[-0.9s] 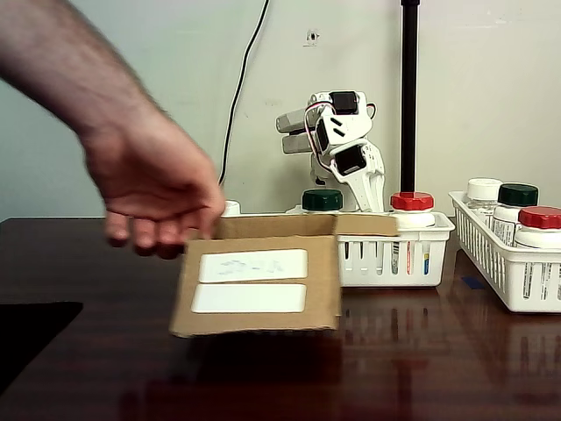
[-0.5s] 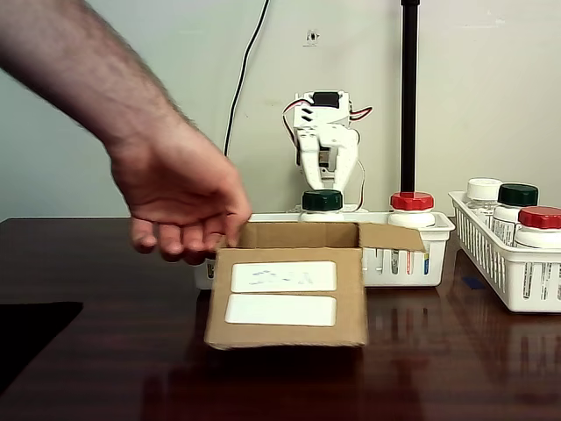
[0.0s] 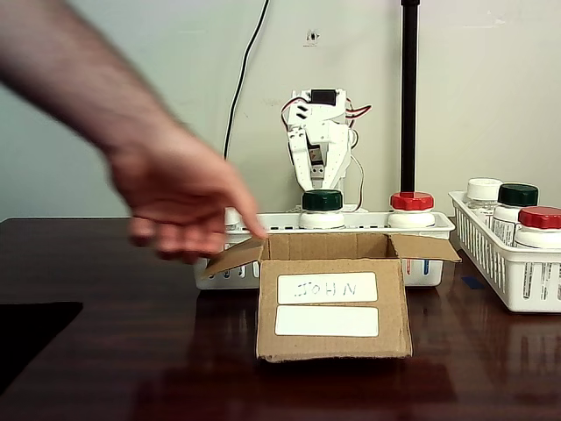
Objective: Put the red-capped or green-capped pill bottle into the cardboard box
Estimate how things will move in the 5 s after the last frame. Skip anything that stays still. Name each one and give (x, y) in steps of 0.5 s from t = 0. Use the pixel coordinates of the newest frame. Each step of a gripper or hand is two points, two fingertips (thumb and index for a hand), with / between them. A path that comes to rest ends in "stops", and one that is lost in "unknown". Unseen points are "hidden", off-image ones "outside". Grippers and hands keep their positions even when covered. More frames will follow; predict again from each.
green-capped pill bottle: (514, 232) (514, 232) (514, 232) (514, 232) (514, 232) (519, 199) (373, 103) (290, 194) (280, 262) stops
red-capped pill bottle: (410, 237) (410, 237) (410, 237) (410, 237) (410, 237) (410, 237) (411, 237) (412, 237) (414, 231) (402, 211) (381, 206)
white robot gripper: (314, 200)/(325, 200) (317, 148)/(352, 147) (370, 138)/(420, 143) (373, 152)/(423, 156) (376, 167)/(426, 169) (388, 189)/(437, 188) (390, 206)/(441, 204) (395, 221)/(444, 218) (401, 218)/(446, 214) (390, 195)/(435, 193) (365, 190)/(415, 190)
human hand: (264, 237)/(214, 250) outside outside outside (529, 211)/(550, 209) (526, 183)/(555, 174) (364, 95)/(400, 81) (282, 185)/(320, 168) (220, 233)/(271, 214) (9, 163)/(61, 160) outside

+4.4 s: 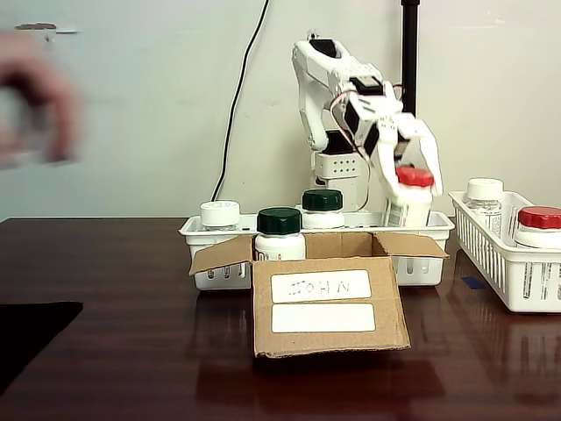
cardboard box: (323, 292) (323, 292) (323, 292) (323, 292) (323, 292) (322, 293) (321, 293) (321, 293) (317, 292) (207, 295) (0, 305)
red-capped pill bottle: (407, 211) (385, 207) (364, 203) (347, 200) (346, 233) (336, 262) (337, 268) (345, 268) (343, 267) (338, 267) hidden
white robot gripper: (395, 196)/(439, 194) (370, 191)/(419, 191) (345, 185)/(398, 188) (324, 182)/(382, 186) (322, 216)/(380, 220) (312, 227)/(379, 233) (336, 189)/(380, 194) (356, 140)/(370, 141) (339, 117)/(350, 117) (333, 144)/(344, 144) (343, 192)/(353, 193)
human hand: (9, 163)/(61, 160) outside outside outside outside outside outside outside (179, 214)/(189, 273) (229, 239)/(238, 285) outside

